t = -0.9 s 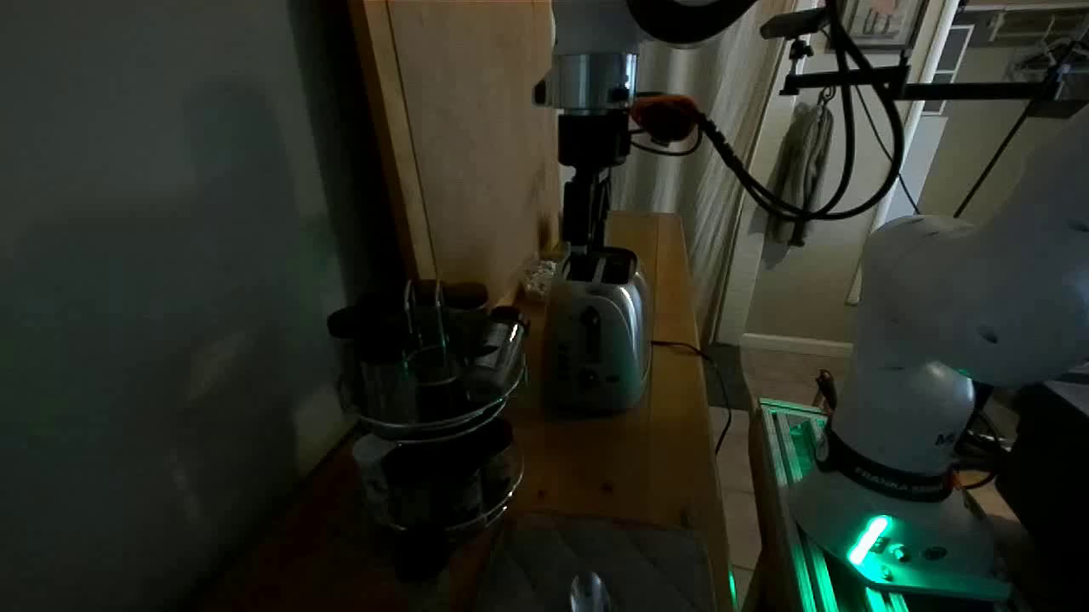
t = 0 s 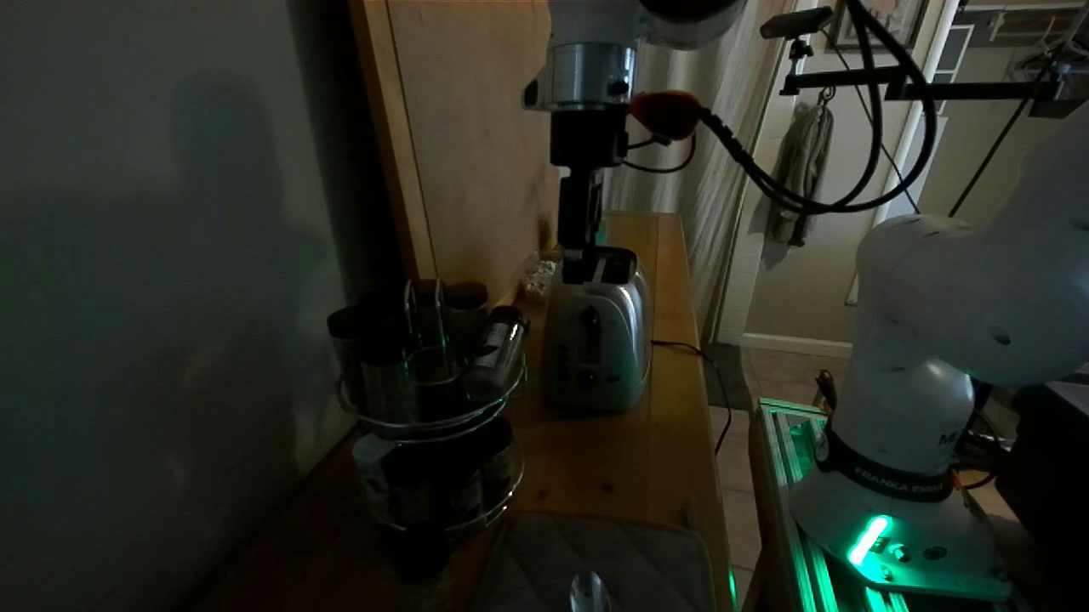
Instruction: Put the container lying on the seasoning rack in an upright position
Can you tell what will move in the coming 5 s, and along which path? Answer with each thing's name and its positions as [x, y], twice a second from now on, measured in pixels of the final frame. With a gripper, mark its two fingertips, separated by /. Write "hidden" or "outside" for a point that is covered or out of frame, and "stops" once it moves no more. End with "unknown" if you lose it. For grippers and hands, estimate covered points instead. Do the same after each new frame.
spice container with white label: [495, 352] [495, 352] [495, 352] [495, 352] [494, 353] [491, 356] [488, 359] [481, 367] [471, 374] stops
gripper: [585, 264]/[573, 282] [552, 286]/[539, 298] [533, 319]/[521, 330] [520, 332]/[509, 344] [510, 327]/[497, 340] [502, 334]/[488, 349] [500, 342]/[488, 358] [496, 344]/[486, 354] [501, 348]/[493, 355] [505, 354]/[497, 361] [511, 357]/[498, 370]

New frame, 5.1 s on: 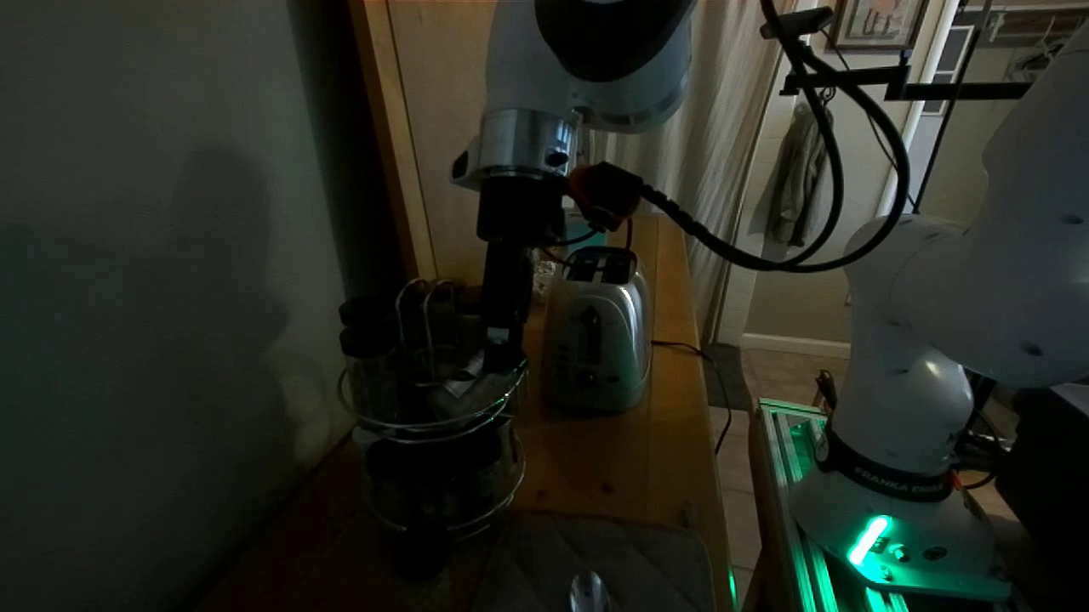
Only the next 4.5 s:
spice container with white label: [466, 379] [465, 378] [459, 373] [454, 369] [450, 366] [450, 363] stops
gripper: [511, 359]/[499, 373] [510, 380]/[501, 392] [504, 379]/[497, 388] [491, 364]/[491, 364] [487, 355]/[486, 357] [469, 345]/[468, 347] [462, 343]/[460, 347] [458, 289]/[452, 304] [460, 198]/[450, 201] [504, 145]/[508, 132]

